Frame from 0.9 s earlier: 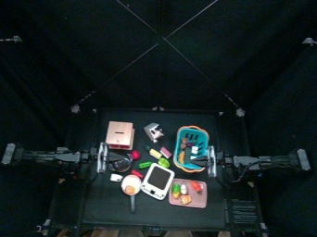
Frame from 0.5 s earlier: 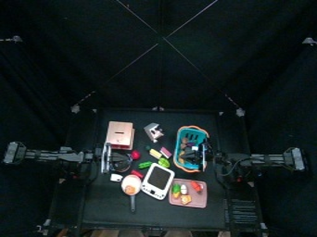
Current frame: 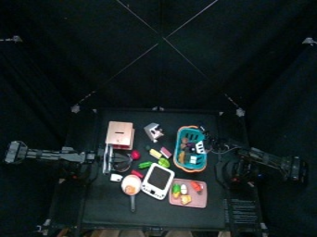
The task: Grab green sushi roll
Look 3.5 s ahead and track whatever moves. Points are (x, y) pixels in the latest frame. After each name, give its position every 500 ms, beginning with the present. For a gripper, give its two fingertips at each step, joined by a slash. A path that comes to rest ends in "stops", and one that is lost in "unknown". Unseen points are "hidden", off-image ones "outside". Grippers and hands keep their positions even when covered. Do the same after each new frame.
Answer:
robot's right gripper: (186, 150)/(186, 150) (194, 154)/(194, 154) (187, 154)/(191, 154) (183, 153)/(191, 152) stops

